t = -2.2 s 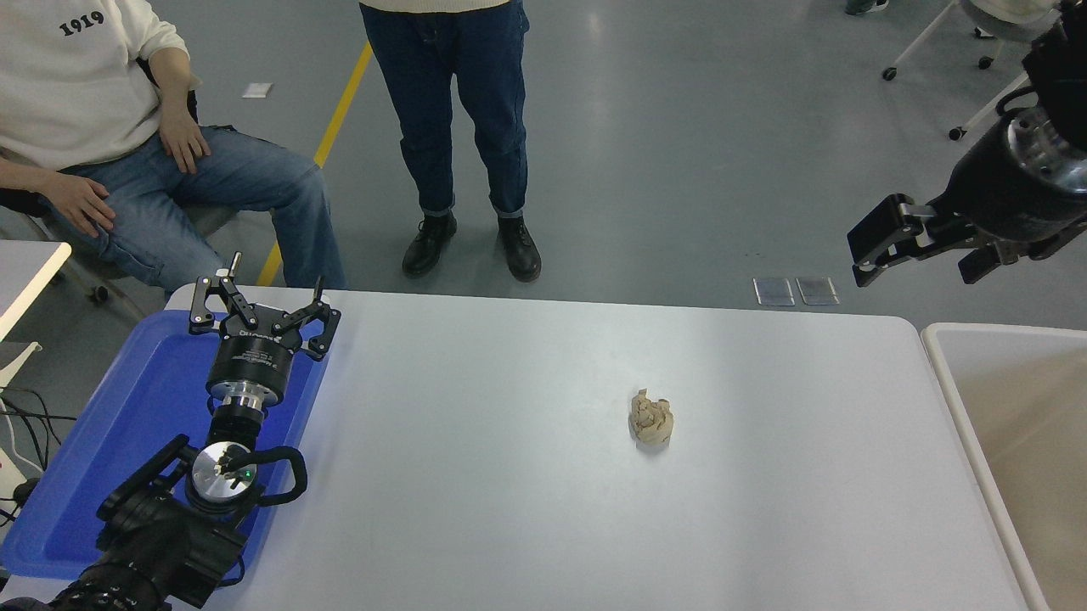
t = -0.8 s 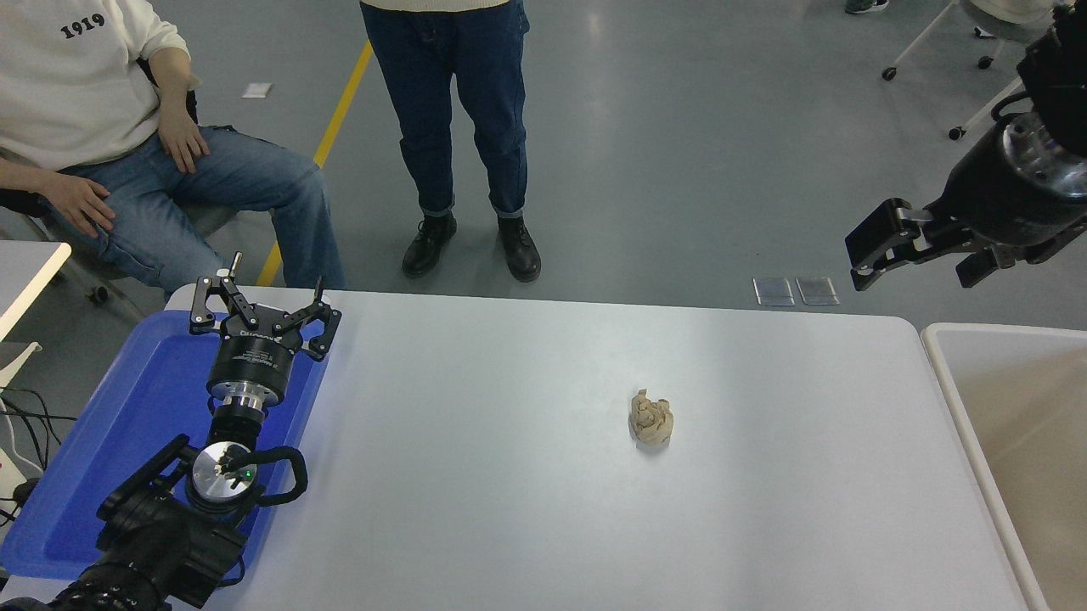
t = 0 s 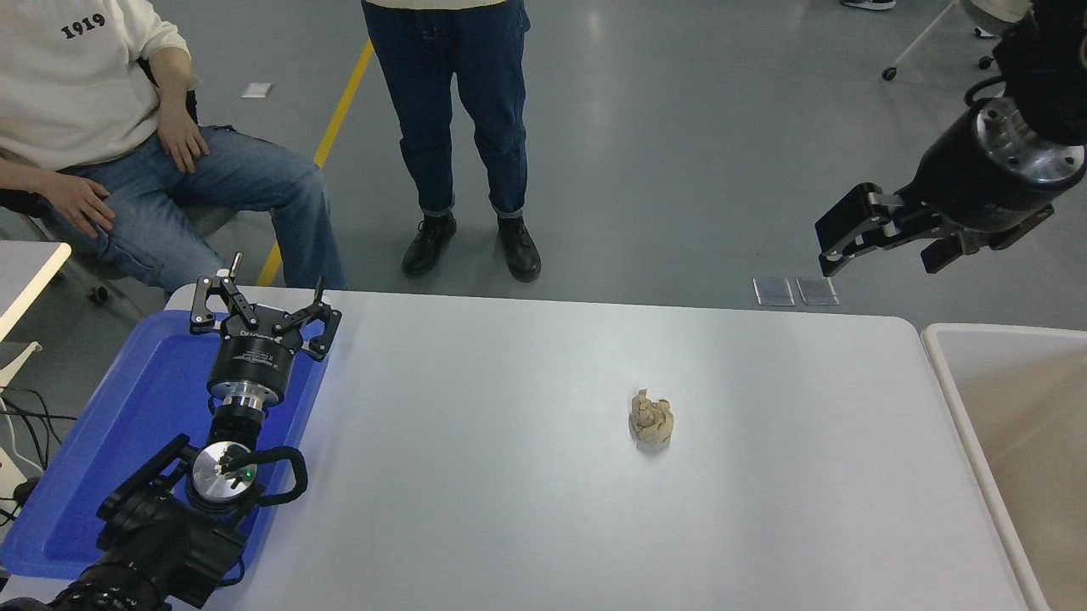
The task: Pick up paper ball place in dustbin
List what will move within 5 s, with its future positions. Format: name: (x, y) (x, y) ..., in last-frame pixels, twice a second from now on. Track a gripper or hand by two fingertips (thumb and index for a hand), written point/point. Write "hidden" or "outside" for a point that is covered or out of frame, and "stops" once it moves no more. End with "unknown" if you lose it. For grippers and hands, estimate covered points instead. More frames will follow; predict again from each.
robot's right gripper: (830, 263)/(925, 261) (705, 266)/(793, 250) (677, 334)/(758, 314) (668, 329)/(741, 316) (643, 379)/(708, 371) (626, 411)/(684, 408) (637, 380)/(694, 383) (641, 381)/(697, 385) (644, 392)/(700, 397) (634, 397)/(689, 405) (634, 413)/(678, 417)

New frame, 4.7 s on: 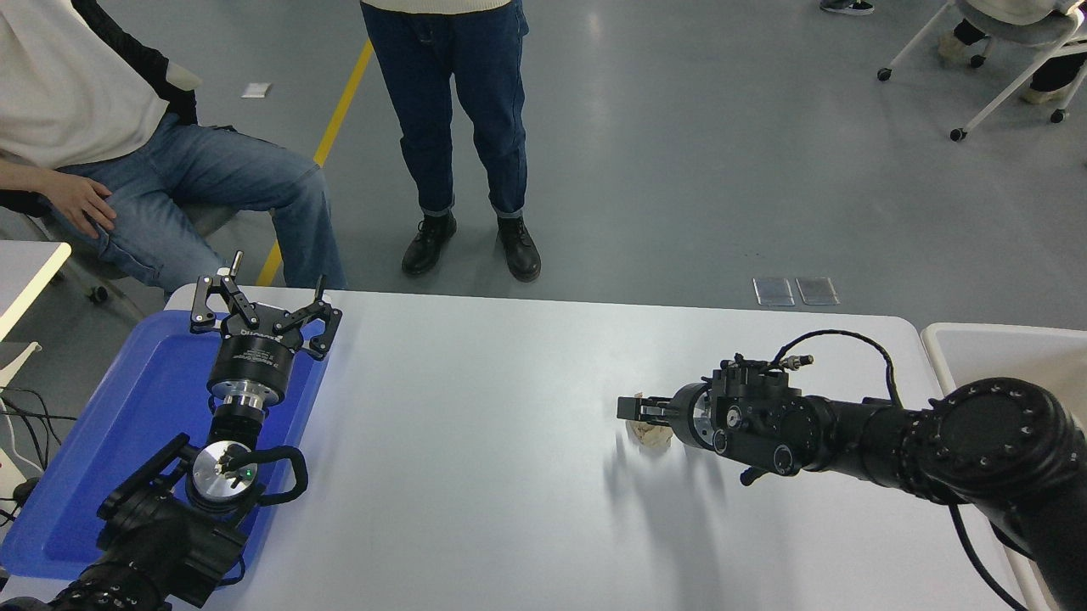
crumpled brown paper ball: (650, 419) (650, 419) (643, 425) (619, 400) (660, 349) (704, 273) (796, 206) (981, 202) hidden hidden hidden
robot's right gripper: (631, 404)/(686, 411) (658, 424)/(658, 424) (645, 443)/(645, 443) (622, 412)/(622, 412) (674, 354)/(674, 354) (713, 279)/(713, 279) (774, 220)/(774, 220) (991, 208)/(991, 208) outside outside outside

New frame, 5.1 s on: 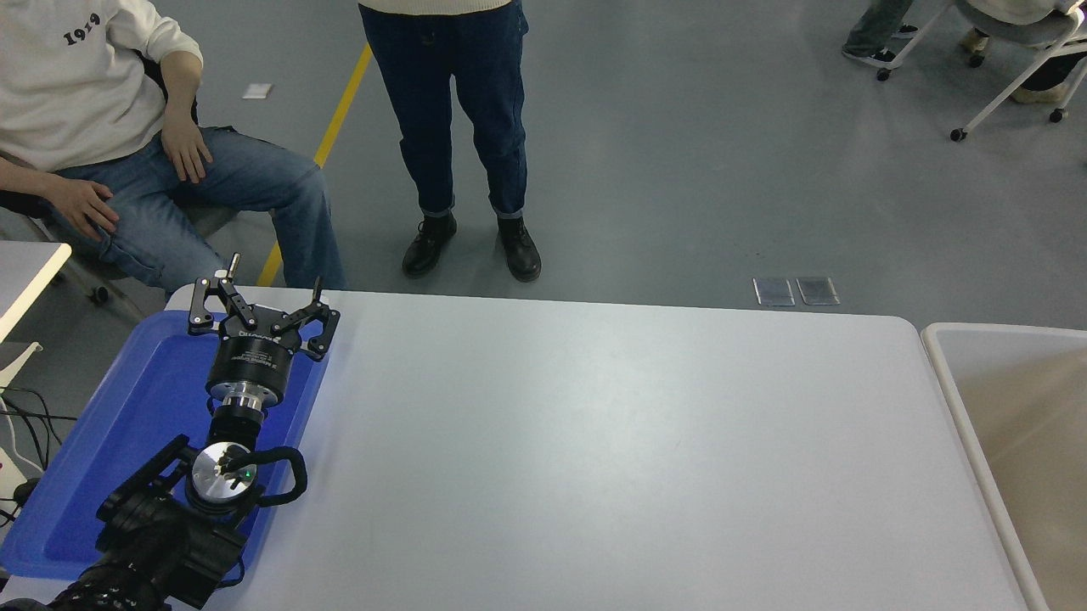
standing person's left hand: outside outside outside outside outside outside outside outside outside (625, 8)/(622, 20) (660, 31)/(655, 49)
robot's right gripper: outside outside outside outside outside outside outside outside outside outside (1017, 289)/(1002, 350)

